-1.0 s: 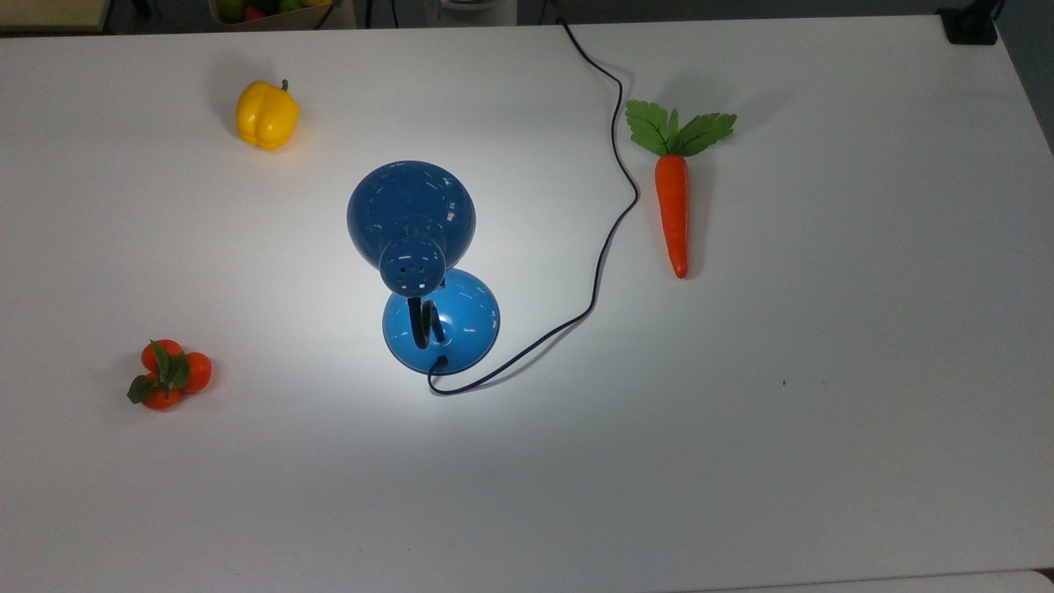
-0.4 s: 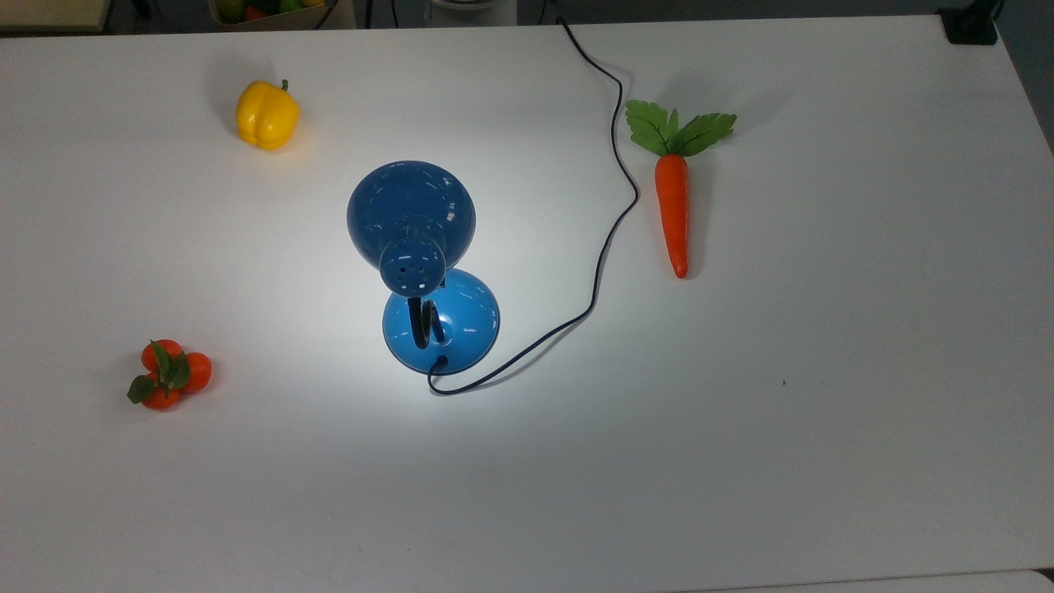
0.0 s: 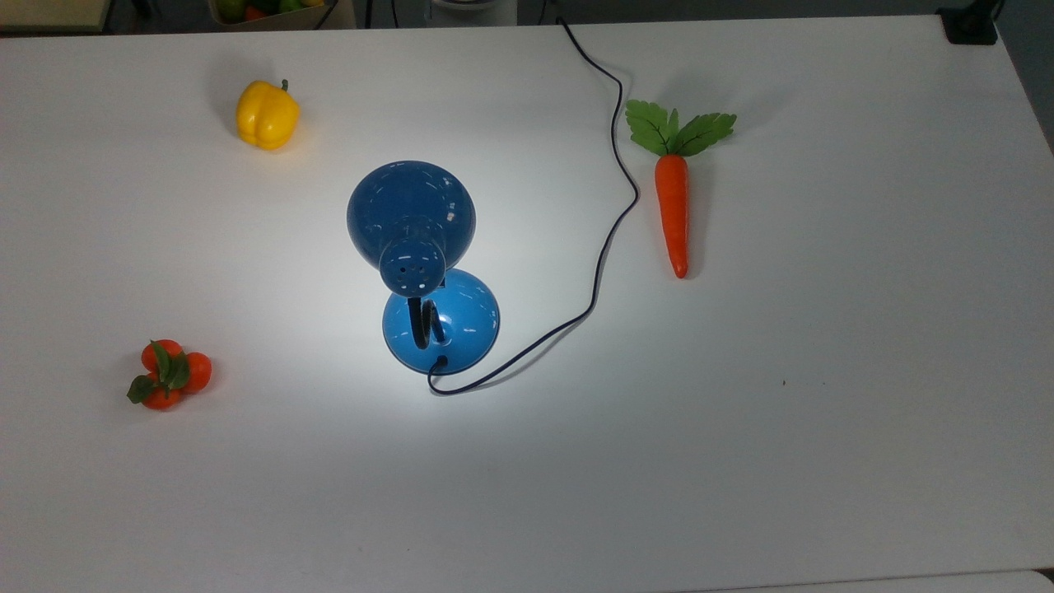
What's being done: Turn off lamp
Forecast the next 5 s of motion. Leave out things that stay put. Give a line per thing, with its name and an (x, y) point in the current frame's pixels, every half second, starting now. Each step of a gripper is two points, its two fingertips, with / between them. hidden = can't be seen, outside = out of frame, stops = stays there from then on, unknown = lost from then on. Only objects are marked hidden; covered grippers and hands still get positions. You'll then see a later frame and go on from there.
black robot gripper: outside outside outside (380, 26)/(389, 26) (378, 35)/(386, 35) (374, 99)/(383, 99) (381, 165)/(389, 165) (401, 218)/(410, 218) (418, 255)/(427, 255) (426, 274)/(434, 274) (428, 281)/(436, 281)

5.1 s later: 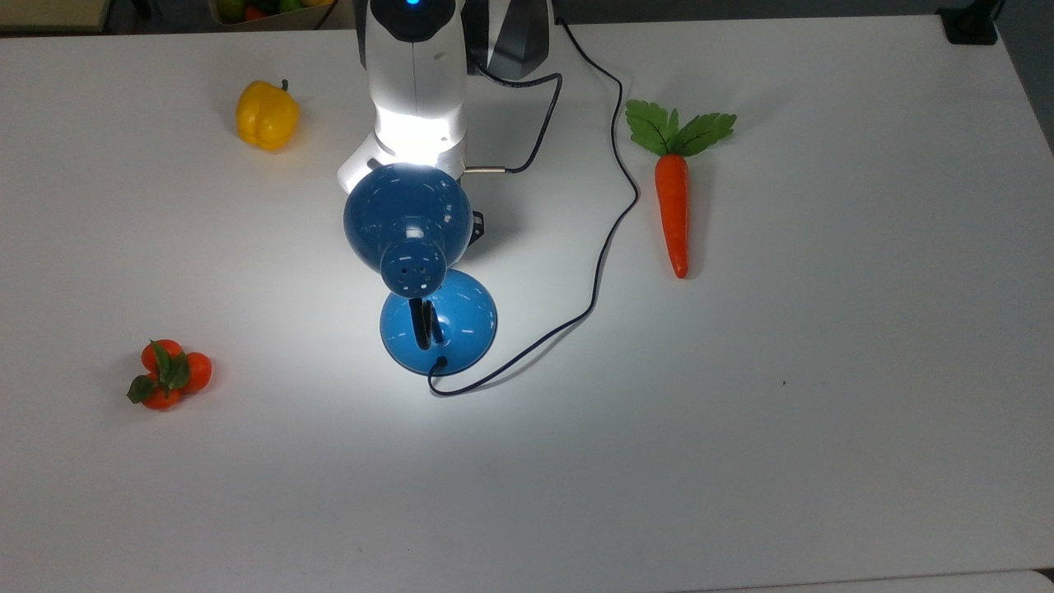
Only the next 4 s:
black robot gripper: (428, 282)/(436, 282) (430, 279)/(438, 279) (430, 278)/(438, 278) (430, 280)/(438, 280) (431, 282)/(440, 282) (428, 264)/(437, 264) (417, 171)/(425, 171) (403, 73)/(413, 73) (395, 33)/(408, 33)

